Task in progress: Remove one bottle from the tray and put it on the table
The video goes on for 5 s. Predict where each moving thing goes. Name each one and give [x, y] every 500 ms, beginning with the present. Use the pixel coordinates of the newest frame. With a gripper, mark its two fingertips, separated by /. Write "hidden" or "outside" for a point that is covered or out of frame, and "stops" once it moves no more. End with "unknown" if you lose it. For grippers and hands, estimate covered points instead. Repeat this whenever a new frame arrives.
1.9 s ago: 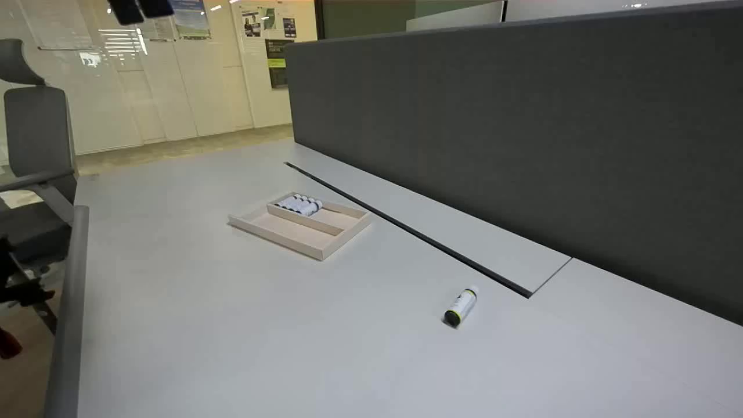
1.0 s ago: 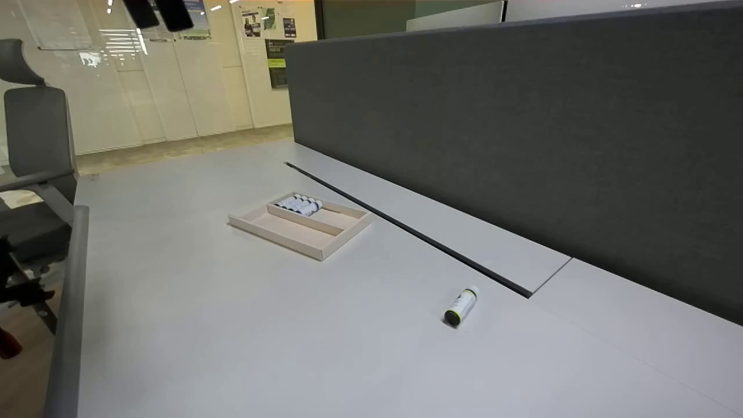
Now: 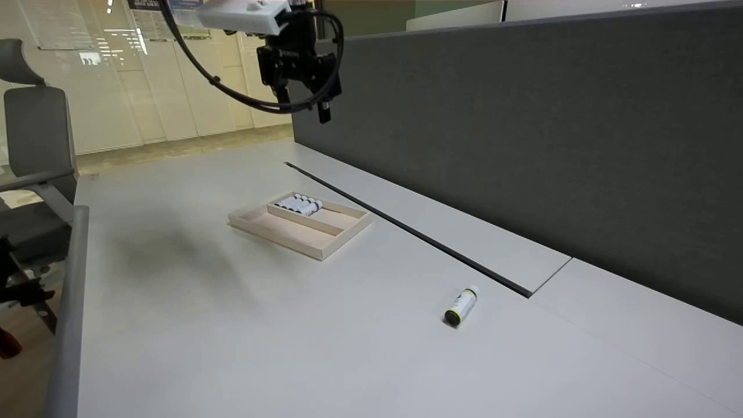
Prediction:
gripper: [326, 121]/[289, 112] [320, 138]/[285, 132] [322, 137]/[287, 132] [332, 152]/[299, 146] [334, 182]/[303, 174] [341, 192]/[312, 184] [336, 202]/[307, 193] [334, 208]/[305, 199] [333, 214]/[304, 205] [349, 214]/[318, 207] [350, 207]/[319, 201]

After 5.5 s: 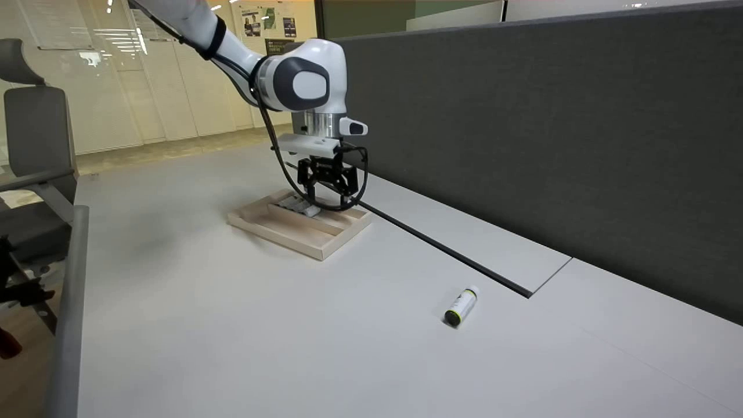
white bottle with dark cap: [315, 210] [320, 212] [325, 213] [330, 216] [333, 217] [333, 217] [332, 216] [334, 209] [354, 211] [376, 217] [374, 247]
gripper: [343, 209]/[313, 202] [339, 217]/[309, 209] [337, 215]/[319, 211] [343, 201]/[341, 200] [354, 195]/[342, 192] [350, 209]/[323, 202] [342, 221]/[320, 214] [339, 215]/[330, 212] [360, 183]/[351, 181] [386, 221]/[375, 217] [385, 250]/[375, 245]

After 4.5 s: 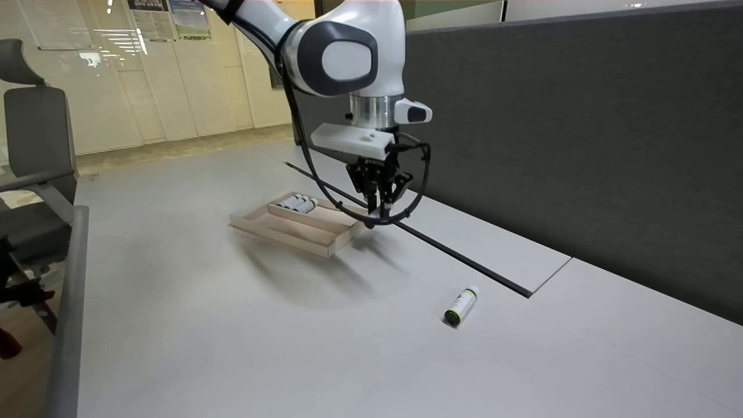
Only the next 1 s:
white bottle with dark cap: [376, 215] [374, 245] [371, 260]
gripper: [385, 218]/[374, 214] [386, 249]/[375, 244] [379, 265]/[368, 260]

